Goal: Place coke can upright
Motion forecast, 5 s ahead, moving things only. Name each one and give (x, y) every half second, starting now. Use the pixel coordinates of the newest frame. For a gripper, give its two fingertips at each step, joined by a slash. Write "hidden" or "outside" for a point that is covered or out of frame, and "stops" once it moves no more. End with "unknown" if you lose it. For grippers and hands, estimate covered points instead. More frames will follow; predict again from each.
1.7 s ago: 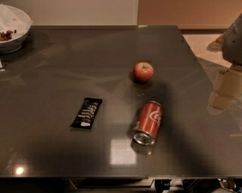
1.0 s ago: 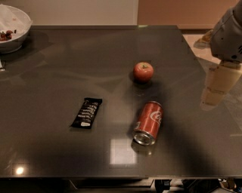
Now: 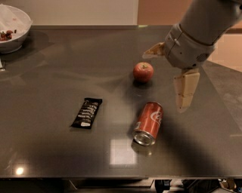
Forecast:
red coke can: (148, 123) (148, 123) (148, 123) (148, 123) (148, 123) (148, 123) (148, 120) (148, 114) (141, 101) (141, 101) (143, 99)
robot gripper: (143, 57)/(180, 112) (134, 71)/(181, 116) (126, 85)/(181, 121) (122, 96)/(179, 124) (128, 104)/(173, 123) (134, 111)/(167, 123) (137, 111)/(165, 120) (137, 104)/(165, 113) (129, 91)/(158, 101) (129, 91)/(157, 100) (130, 90)/(157, 97)

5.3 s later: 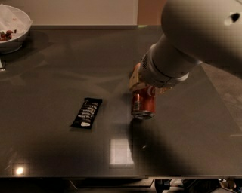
red coke can: (144, 96) (141, 94) (137, 93) (134, 95) (135, 94) (136, 93) (136, 91) (136, 93) (136, 96) (136, 99) (136, 100)
robot gripper: (131, 89)/(156, 94) (129, 86)/(152, 88) (124, 86)/(146, 85) (123, 88)/(143, 84) (122, 89)/(142, 84) (123, 88)/(142, 83) (123, 87)/(140, 80) (125, 90)/(138, 80) (127, 96)/(137, 84) (129, 100)/(138, 86) (130, 102)/(139, 87)

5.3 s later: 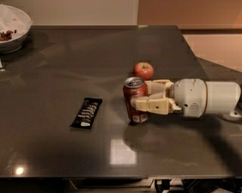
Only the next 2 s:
red coke can: (137, 100) (139, 102) (141, 105) (143, 109) (146, 112)
robot gripper: (132, 103)/(139, 88) (135, 105)/(142, 90) (138, 109)/(145, 93) (141, 116)/(146, 93) (144, 129)/(146, 87)

